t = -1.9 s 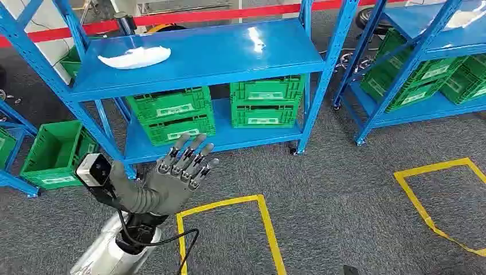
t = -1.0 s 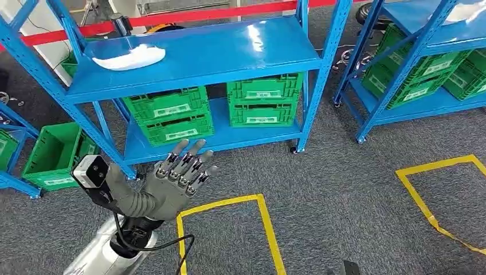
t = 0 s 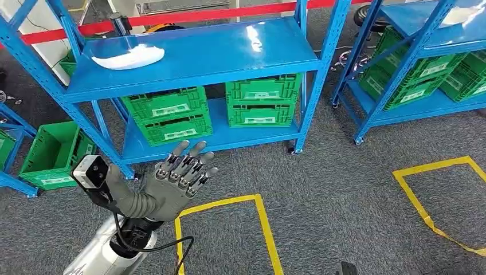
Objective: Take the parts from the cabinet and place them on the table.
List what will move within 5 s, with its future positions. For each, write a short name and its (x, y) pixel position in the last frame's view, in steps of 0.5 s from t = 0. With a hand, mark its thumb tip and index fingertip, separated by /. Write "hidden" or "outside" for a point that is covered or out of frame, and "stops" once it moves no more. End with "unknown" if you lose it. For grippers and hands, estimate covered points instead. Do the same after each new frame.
white curved plastic part: (129, 58) (131, 57) (131, 58) (134, 57) (129, 60) (123, 68) (109, 94) (73, 144) (51, 178) (42, 203) (38, 224)

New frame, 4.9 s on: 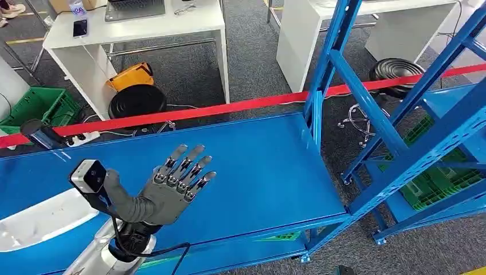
white curved plastic part: (42, 220) (23, 244) (30, 245) (30, 229) (36, 206) (43, 189) (48, 183) (53, 179) (81, 165) (106, 150) (150, 135)

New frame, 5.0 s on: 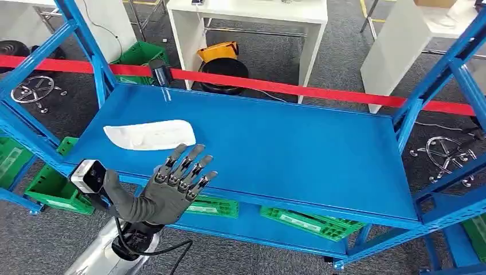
white curved plastic part: (150, 135) (155, 133) (162, 132) (165, 132) (162, 136) (164, 141) (166, 146) (169, 150) (172, 154) stops
left robot hand: (111, 172)/(182, 146) (110, 175)/(182, 148) (112, 177)/(183, 149) (115, 173)/(188, 148) (115, 170)/(190, 145) (111, 171)/(186, 144) (110, 172)/(184, 144) (118, 174)/(191, 147) (127, 176)/(198, 150) (137, 186)/(200, 150) (149, 201)/(197, 149)

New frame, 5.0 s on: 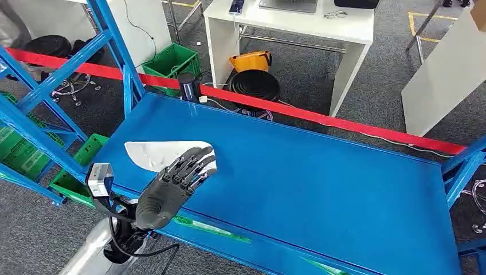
left robot hand: (149, 201)/(197, 149) (204, 201)/(194, 144) (200, 198)/(211, 155) (204, 198)/(219, 156) (212, 194)/(231, 152) (218, 195)/(237, 153) (220, 189)/(241, 149) (222, 182)/(245, 144) (213, 176)/(233, 139) (201, 172)/(219, 135) (194, 170)/(210, 133)

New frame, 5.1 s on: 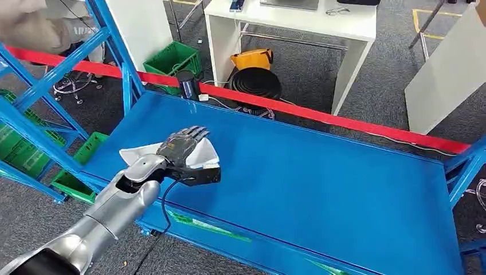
white curved plastic part: (172, 155) (169, 157) (169, 155) (173, 154) (168, 155) (163, 151) (163, 147) (166, 145) (160, 140) (161, 141) (164, 143)
left robot hand: (193, 169)/(209, 133) (194, 170)/(210, 134) (194, 169)/(210, 133) (194, 169)/(210, 134) (191, 169)/(207, 133) (180, 166)/(192, 131) (172, 163)/(181, 127) (172, 162)/(180, 126) (172, 150)/(175, 137) stops

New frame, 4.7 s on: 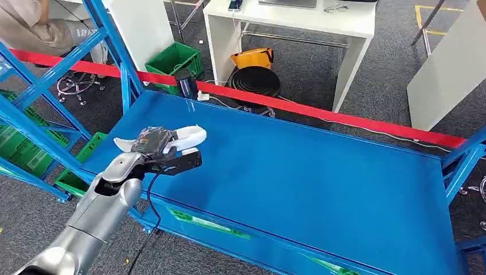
white curved plastic part: (162, 142) (165, 144) (169, 146) (181, 149) (207, 153) (205, 159) (190, 170) (183, 182) (178, 193) (173, 203) (175, 203)
left robot hand: (174, 151)/(176, 137) (175, 151)/(178, 137) (176, 151)/(180, 137) (181, 154)/(184, 140) (193, 162)/(193, 147) (180, 172)/(181, 155) (159, 187)/(162, 168) (151, 198)/(155, 179) (146, 208)/(151, 189) (143, 217)/(148, 198) (145, 217)/(149, 198)

